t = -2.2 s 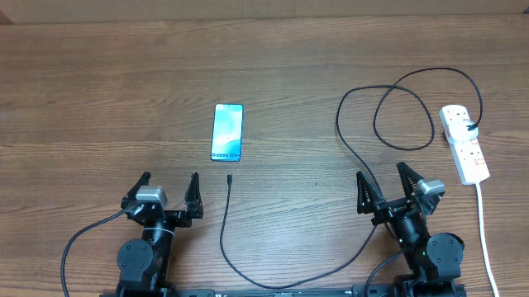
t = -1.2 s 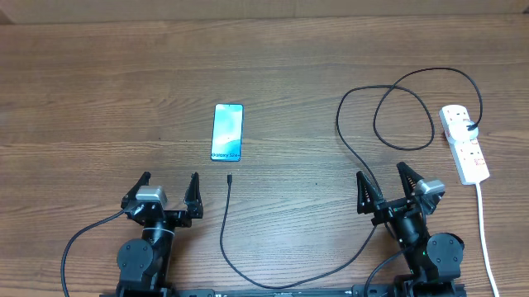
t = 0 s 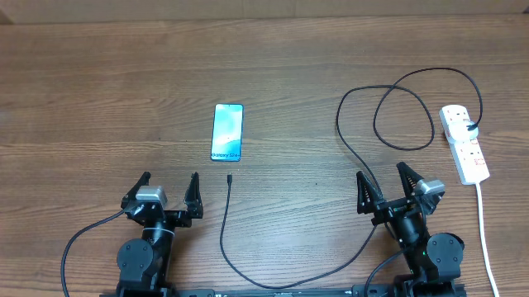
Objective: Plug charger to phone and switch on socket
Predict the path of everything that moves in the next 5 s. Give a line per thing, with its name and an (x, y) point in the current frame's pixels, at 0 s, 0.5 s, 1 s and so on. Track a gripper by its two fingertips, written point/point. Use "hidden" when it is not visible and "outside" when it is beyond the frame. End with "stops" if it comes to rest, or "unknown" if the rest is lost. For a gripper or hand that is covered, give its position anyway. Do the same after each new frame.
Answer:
robot's left gripper: (150, 174)/(193, 175) (150, 174)/(193, 175) (150, 174)/(193, 175) (150, 174)/(193, 175) (158, 169)/(202, 178) (138, 157)/(191, 170) (153, 133)/(202, 134) (199, 145)/(208, 144) (210, 144)/(210, 144) (220, 140)/(221, 140) (207, 147)/(230, 143)

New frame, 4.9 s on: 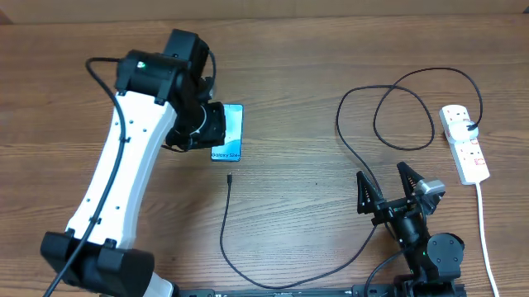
blue-screen smartphone: (227, 132) (227, 132) (227, 132) (227, 132) (227, 132) (227, 132) (229, 134) (229, 138) (228, 142) stops
robot's left gripper: (211, 145)/(221, 143) (201, 149)/(243, 143) (209, 149)/(247, 146) (208, 138)/(244, 137) (211, 131)/(247, 130) (211, 139)/(246, 137) (217, 133)/(245, 132) (213, 146)/(242, 144) (211, 144)/(247, 142) stops

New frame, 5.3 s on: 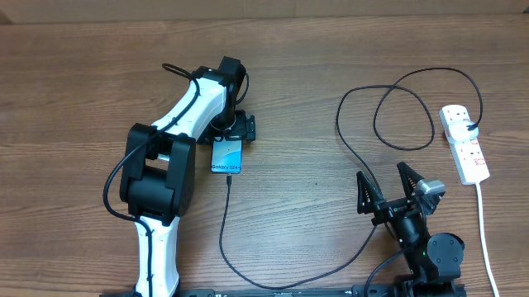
robot's left gripper: (212, 144)/(248, 141) (210, 154)/(245, 151) (210, 154)/(243, 152) (211, 151)/(245, 149) (213, 149)/(241, 147) (208, 147)/(234, 138) (207, 149)/(241, 138) (205, 148)/(239, 140) (209, 150)/(236, 143) (220, 149)/(242, 140) (225, 150)/(247, 140)
robot's right gripper: (362, 172)/(399, 164) (362, 172)/(399, 164) (356, 176)/(393, 163) (378, 152)/(420, 144) (354, 123)/(392, 120) (322, 143)/(351, 148) (309, 150)/(344, 155) (312, 149)/(348, 154) (305, 153)/(341, 158) (278, 153)/(312, 157) (238, 154)/(262, 156)

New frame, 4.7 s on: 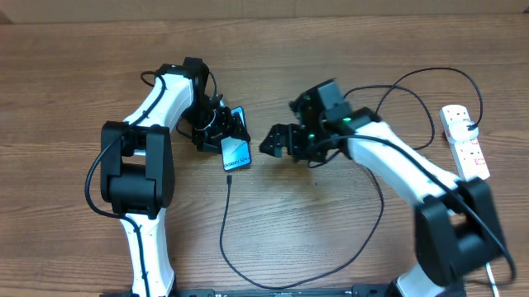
blue-screen smartphone: (234, 139) (235, 139) (236, 139) (239, 137) (241, 134) (242, 124) (237, 116) (236, 110) (233, 116) stops
robot's left gripper: (224, 150)/(246, 140) (225, 150)/(248, 140) (225, 151)/(248, 141) (226, 151)/(248, 141) (224, 151)/(253, 138) (232, 141)/(254, 125) (245, 113)/(247, 104) (245, 104)/(245, 104) (241, 108)/(241, 108) (237, 114)/(237, 113) (244, 113)/(244, 113)
robot's right gripper: (260, 149)/(290, 152) (230, 159)/(247, 160) (232, 160)/(242, 161) (234, 154)/(243, 155) (238, 154)/(238, 154) (247, 141)/(247, 141) (243, 136)/(243, 136) (242, 133)/(242, 133) (239, 132)/(245, 138) (246, 123)/(249, 126) (238, 131)/(243, 136)

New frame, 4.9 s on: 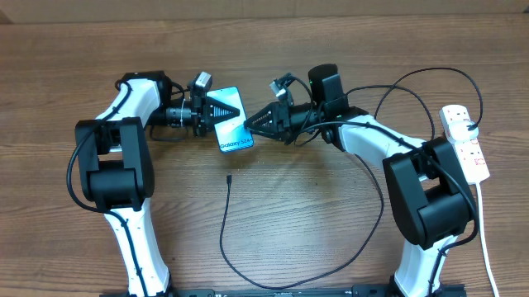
blue-screen smartphone: (230, 120) (241, 118) (240, 117) (238, 117) (235, 118) (222, 129) (208, 137) (192, 136) stops
robot's left gripper: (240, 113)/(240, 112) (249, 112)/(249, 110) (246, 109)/(246, 109) (246, 109)/(246, 108) (244, 108)/(244, 108) (235, 124)/(235, 124) (214, 135)/(214, 135) (197, 133)/(197, 133) stops
robot's right gripper: (243, 127)/(247, 131) (240, 136)/(240, 136) (239, 136)/(239, 136) (238, 135)/(238, 135) (230, 133)/(241, 144) (254, 135)/(277, 145) (222, 161)/(250, 155) (222, 179)/(233, 176) (227, 186)/(238, 184) (232, 181)/(237, 180) (249, 169)/(249, 169)

